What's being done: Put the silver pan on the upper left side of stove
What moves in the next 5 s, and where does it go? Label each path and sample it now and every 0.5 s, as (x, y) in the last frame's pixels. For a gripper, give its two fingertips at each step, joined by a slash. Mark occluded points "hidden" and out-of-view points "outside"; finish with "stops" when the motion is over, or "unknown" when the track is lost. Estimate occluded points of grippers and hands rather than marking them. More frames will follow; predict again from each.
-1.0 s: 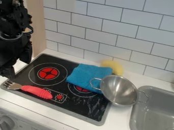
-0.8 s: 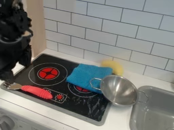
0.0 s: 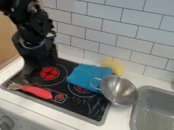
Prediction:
silver pan: (119, 91) (119, 91) (119, 91) (119, 91) (119, 91) (119, 92) (117, 90) (117, 86) (108, 76) (86, 64) (67, 55)
black robot gripper: (38, 85)/(53, 66) (61, 100)/(75, 80) (84, 110)/(99, 91) (91, 109)/(108, 89) (94, 110)/(110, 94) (98, 107)/(108, 98) (100, 104)/(105, 98) (101, 98)/(105, 93) (91, 87)/(96, 83) (71, 76)/(76, 71) (54, 65)/(58, 61)

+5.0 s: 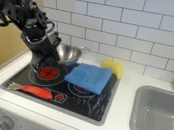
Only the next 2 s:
silver pan: (67, 55) (54, 53) (45, 56) stops
black robot gripper: (54, 65)/(58, 61) (43, 63)/(47, 59) (35, 65)/(39, 61) stops

